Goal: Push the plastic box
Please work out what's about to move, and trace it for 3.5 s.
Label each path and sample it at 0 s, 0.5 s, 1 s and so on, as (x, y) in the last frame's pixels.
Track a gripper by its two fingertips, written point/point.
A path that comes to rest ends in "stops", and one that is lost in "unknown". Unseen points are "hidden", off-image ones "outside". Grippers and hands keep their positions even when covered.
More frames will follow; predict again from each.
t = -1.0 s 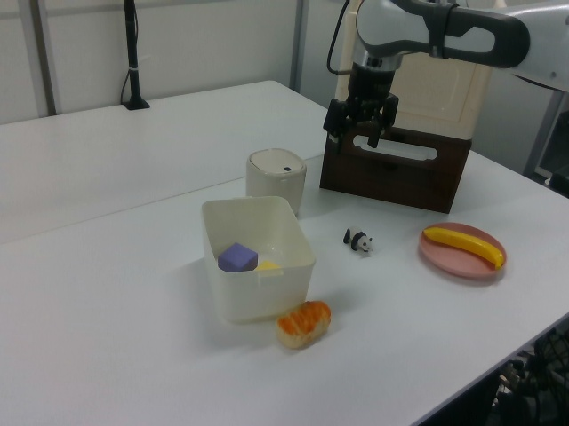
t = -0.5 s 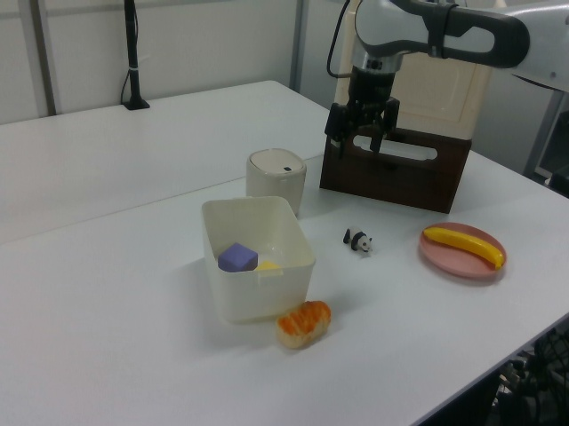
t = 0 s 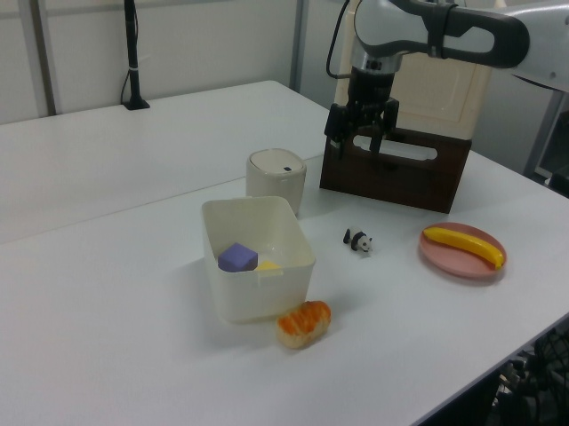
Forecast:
white plastic box: (257, 258) (257, 258) (257, 258) (257, 258) (254, 257) (218, 251) (204, 247) (203, 248)
purple block: (237, 261) (237, 261) (237, 261) (237, 261) (235, 261) (214, 252) (197, 248) (194, 248)
yellow block: (268, 274) (268, 274) (268, 274) (268, 274) (263, 275) (227, 271) (214, 267) (212, 267)
gripper: (374, 152)/(339, 159) (376, 159)/(350, 171) (364, 177)/(355, 199) (330, 216)/(329, 243) (322, 234)/(316, 262) (289, 240)/(271, 265) (273, 227)/(260, 255) (317, 207)/(294, 228)

